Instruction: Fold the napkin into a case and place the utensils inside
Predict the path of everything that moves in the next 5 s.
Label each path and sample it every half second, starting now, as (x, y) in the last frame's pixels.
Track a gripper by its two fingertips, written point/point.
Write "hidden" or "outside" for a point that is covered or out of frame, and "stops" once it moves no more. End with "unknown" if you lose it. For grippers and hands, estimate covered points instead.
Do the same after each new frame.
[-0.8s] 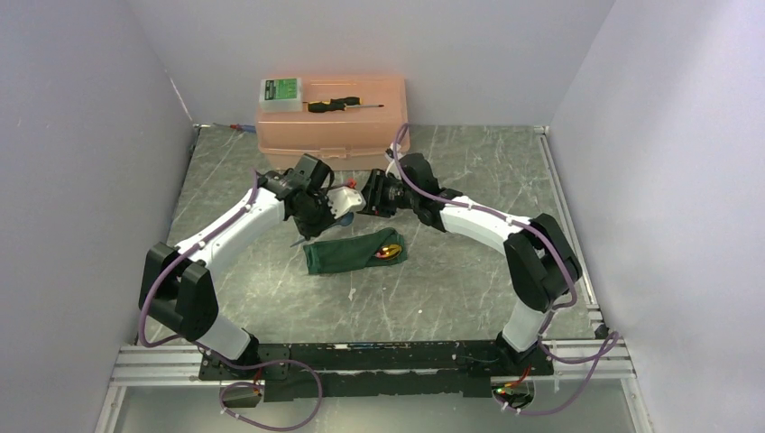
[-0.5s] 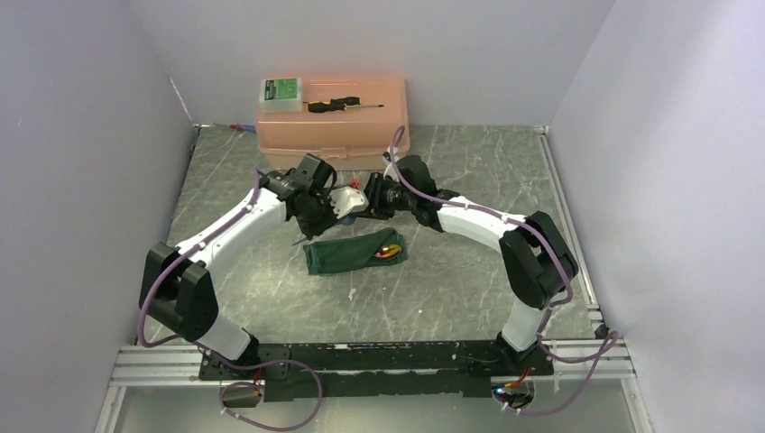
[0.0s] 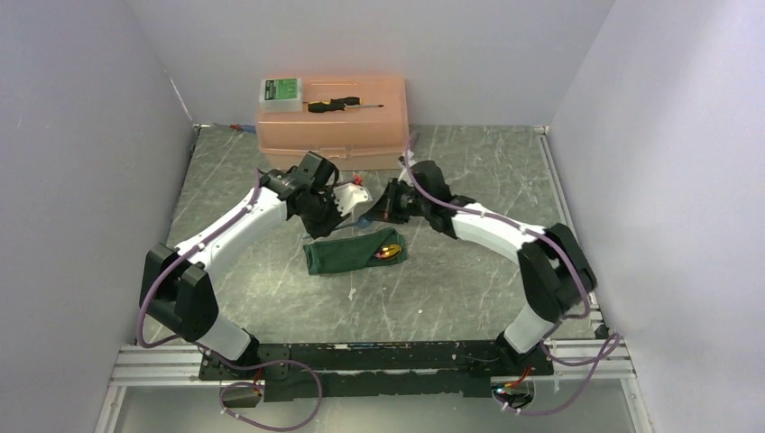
blue spoon: (339, 226) (406, 233) (414, 250) (413, 255) (403, 252) (389, 250) (371, 253) (361, 253) stops
robot's left gripper: (326, 230)/(328, 234) (313, 236)/(317, 243) (301, 253)/(305, 259) (300, 254)/(304, 260) (300, 254)/(303, 260) (300, 254)/(303, 260) (300, 254)/(303, 259) (300, 254)/(303, 259) (290, 242)/(305, 265) (278, 218)/(303, 231) (261, 217)/(289, 225)
robot's right gripper: (368, 214)/(368, 215) (432, 226)/(432, 227) (445, 246)/(445, 246) (442, 246)/(442, 246) (430, 241)/(430, 241) (413, 239)/(413, 239) (394, 244)/(394, 244) (375, 241)/(382, 242) (388, 222)/(418, 223) (484, 222)/(515, 235) (504, 218)/(535, 233)

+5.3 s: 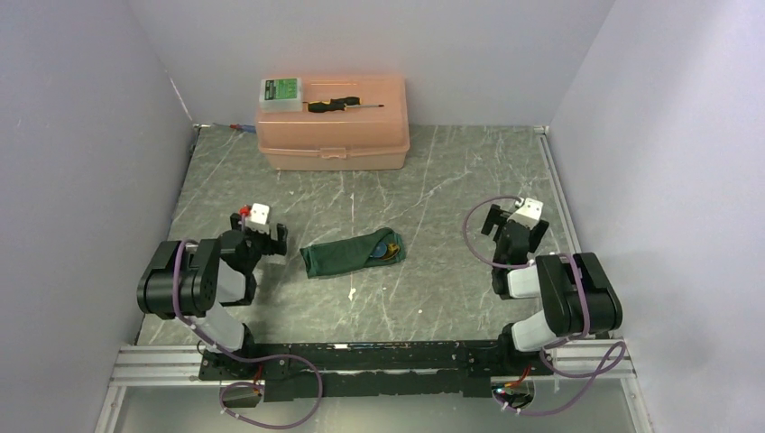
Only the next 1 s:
robot's left gripper: (257, 221)/(286, 228) (244, 208)/(274, 209) (244, 212)/(273, 211)

